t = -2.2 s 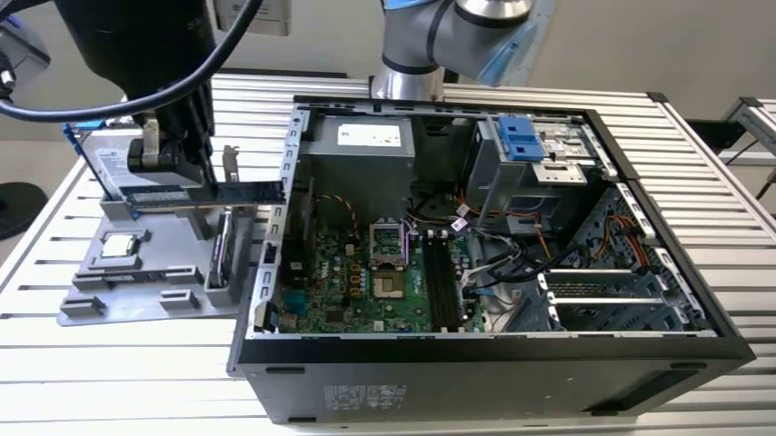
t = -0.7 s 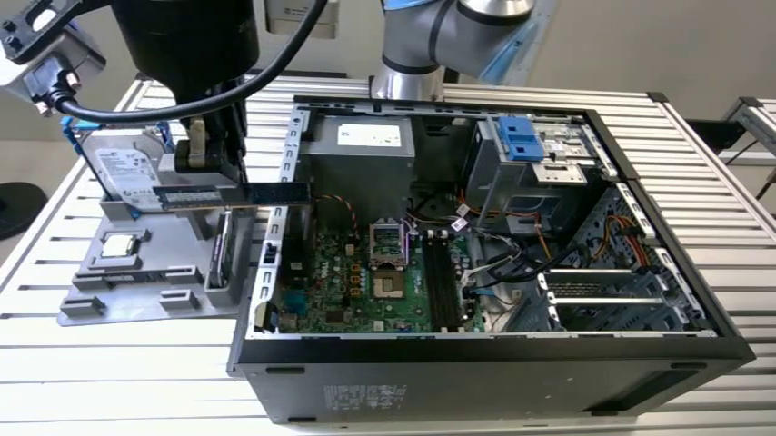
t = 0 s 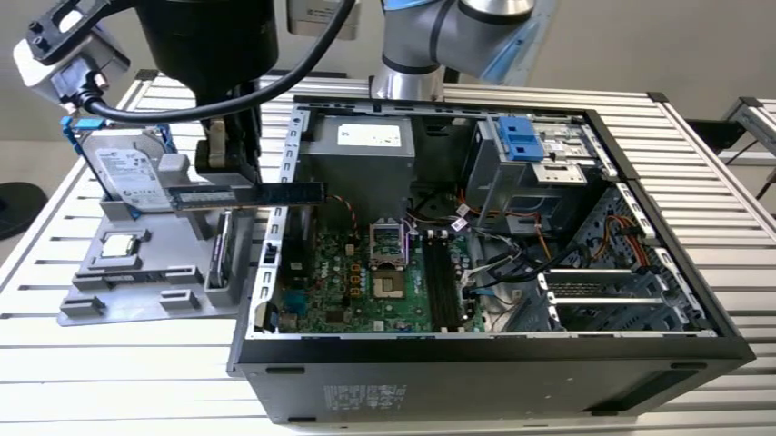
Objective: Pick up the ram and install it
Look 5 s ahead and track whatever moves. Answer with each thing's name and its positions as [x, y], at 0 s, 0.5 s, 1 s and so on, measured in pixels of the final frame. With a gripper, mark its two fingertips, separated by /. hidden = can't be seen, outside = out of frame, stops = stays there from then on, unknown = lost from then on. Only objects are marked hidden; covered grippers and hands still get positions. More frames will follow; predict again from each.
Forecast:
blue RAM stick: [247, 196] [258, 196] [269, 196] [280, 196] [291, 196] [302, 196] [312, 196] [321, 196] [330, 196] [339, 196] [346, 196]
gripper: [250, 196]/[250, 196] [261, 196]/[261, 196] [272, 196]/[272, 196] [282, 196]/[282, 196] [293, 196]/[293, 196] [304, 196]/[304, 196] [314, 197]/[314, 197] [322, 197]/[322, 197] [330, 197]/[330, 197] [338, 197]/[338, 197] [348, 197]/[348, 197]

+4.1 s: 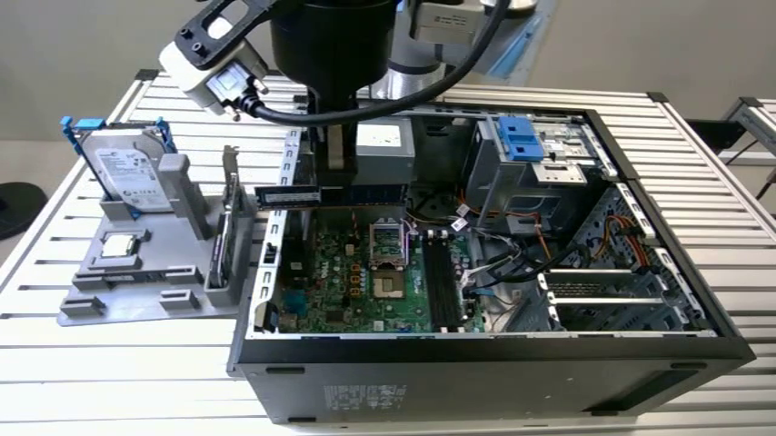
blue RAM stick: [332, 196] [340, 196] [348, 196] [356, 196] [364, 196] [370, 196] [376, 196] [382, 196] [385, 196] stops
gripper: [332, 197]/[332, 197] [340, 197]/[340, 197] [350, 197]/[350, 197] [357, 197]/[357, 197] [364, 197]/[364, 197] [371, 197]/[371, 197] [377, 197]/[377, 197] [383, 197]/[383, 197] [387, 197]/[387, 197] stops

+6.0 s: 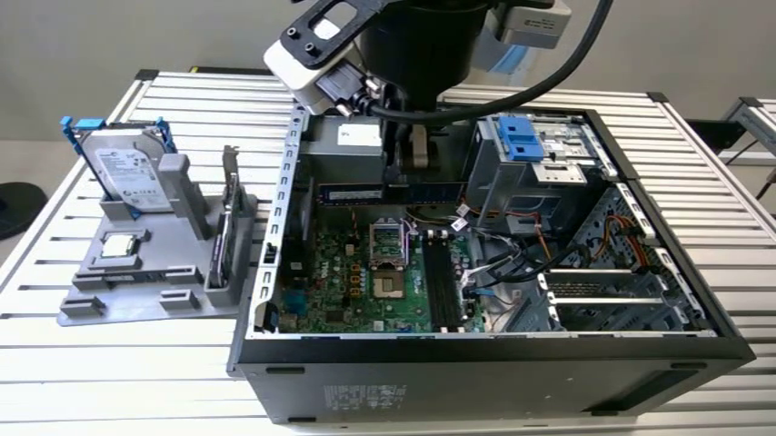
blue RAM stick: [392, 194] [392, 190] [391, 186] [390, 183] [390, 179] [391, 177] [392, 174] [398, 174] [406, 174] [417, 174] [422, 175]
gripper: [392, 195]/[392, 195] [392, 190]/[392, 190] [391, 186]/[391, 186] [391, 182]/[391, 182] [391, 180]/[391, 180] [390, 177]/[390, 177] [391, 175]/[391, 175] [396, 174]/[396, 174] [406, 175]/[406, 175] [416, 175]/[416, 175] [422, 176]/[422, 176]

